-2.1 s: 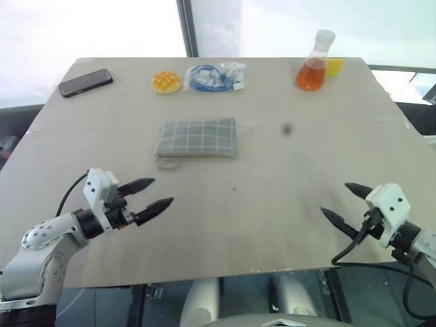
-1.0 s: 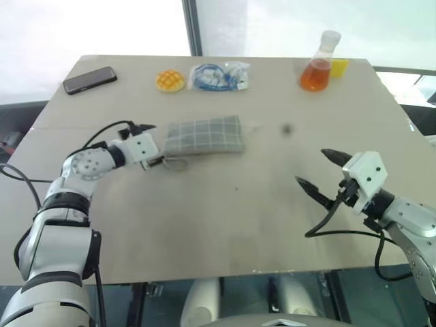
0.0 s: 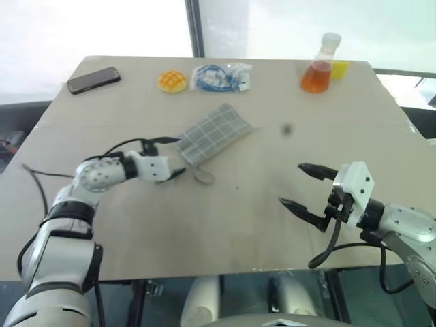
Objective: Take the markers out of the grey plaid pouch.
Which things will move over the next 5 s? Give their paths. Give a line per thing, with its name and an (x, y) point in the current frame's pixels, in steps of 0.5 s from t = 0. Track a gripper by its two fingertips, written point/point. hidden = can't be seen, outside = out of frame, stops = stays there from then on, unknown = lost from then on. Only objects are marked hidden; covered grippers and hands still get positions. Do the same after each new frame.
grey plaid pouch: (213, 135) (214, 129) (232, 129) (243, 134) (242, 136) (243, 139) (244, 139) (246, 141) (264, 148) (246, 149) (244, 149)
left gripper: (182, 139)/(187, 168) (207, 139)/(205, 147) (227, 136)/(229, 143) (237, 141)/(242, 147) (233, 144)/(239, 150) (226, 149)/(233, 154) (225, 148)/(232, 153) (226, 151)/(231, 156) (229, 155)/(233, 162) (236, 151)/(248, 174) (231, 152)/(240, 167)
right gripper: (298, 166)/(278, 198) (303, 159)/(279, 189) (278, 152)/(260, 173) (260, 151)/(249, 160) (265, 147)/(265, 149) (293, 136)/(289, 143) (253, 151)/(244, 163) (263, 141)/(263, 145) (296, 130)/(296, 133) (261, 124)/(261, 128) (252, 121)/(252, 124)

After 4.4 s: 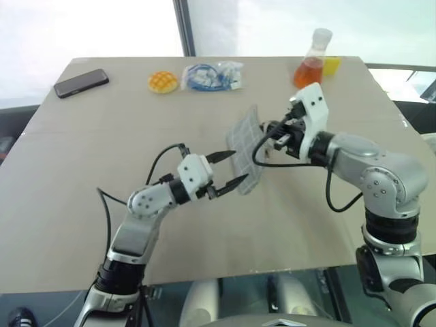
grey plaid pouch: (247, 149) (245, 149) (242, 148) (254, 158) (258, 164) (260, 170) (261, 174) (253, 174) (264, 172) (263, 176) (262, 181)
left gripper: (236, 151)/(249, 174) (232, 152)/(241, 168) (227, 152)/(234, 161) (220, 163)/(226, 166) (218, 168)/(223, 171) (224, 171)/(230, 175) (222, 172)/(228, 176) (228, 173)/(234, 177) (223, 174)/(228, 176) stops
right gripper: (262, 125)/(262, 128) (253, 121)/(253, 124) (245, 117)/(245, 121) (284, 121)/(284, 124) (315, 137)/(315, 140) (302, 157)/(302, 160) (298, 166)/(298, 169) (244, 174)/(242, 178) (304, 159)/(304, 161) (282, 169)/(282, 172) (260, 179)/(260, 183)

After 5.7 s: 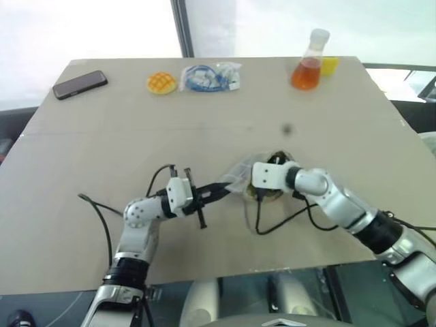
grey plaid pouch: (256, 176) (258, 169) (265, 169) (256, 164) (241, 157) (239, 158) (243, 164) (243, 169) (246, 167) (249, 166) (248, 153)
green highlighter: hidden hidden (288, 156) (325, 124) (355, 129) (341, 169) (339, 172) stops
black marker with red cap: hidden hidden hidden hidden hidden hidden hidden (247, 172) hidden hidden (264, 133)
left gripper: (232, 183)/(233, 188) (233, 174)/(237, 177) (229, 164)/(234, 167) (216, 160)/(221, 163) (203, 155)/(209, 157) (201, 158)/(207, 160) (206, 162)/(212, 164) (209, 164)/(214, 166) (213, 166)/(217, 169) (216, 168)/(219, 172) (214, 162)/(218, 165)
right gripper: (264, 162)/(249, 185) (268, 157)/(255, 173) (280, 146)/(274, 154) (313, 117)/(309, 124) (344, 126)/(340, 131) (314, 149)/(311, 154) (264, 142)/(262, 147) (238, 163)/(236, 172) (238, 162)/(236, 170) (238, 161)/(236, 167) (263, 121)/(258, 128)

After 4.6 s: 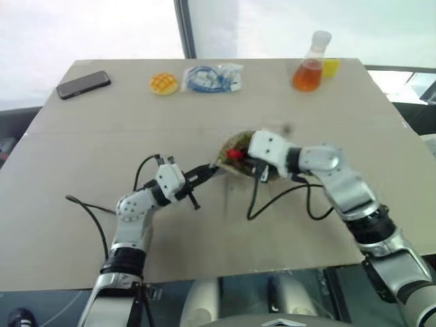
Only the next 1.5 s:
grey plaid pouch: (248, 156) (248, 153) (244, 149) (237, 144)
black marker with red cap: (248, 159) (268, 126) (321, 160) (311, 181)
left gripper: (215, 163)/(219, 168) (213, 162)/(217, 165) (209, 164)/(214, 166) (202, 157)/(206, 159)
right gripper: (245, 156)/(243, 161) (268, 112)/(262, 119) (318, 146)/(315, 151) (315, 162)/(303, 169)

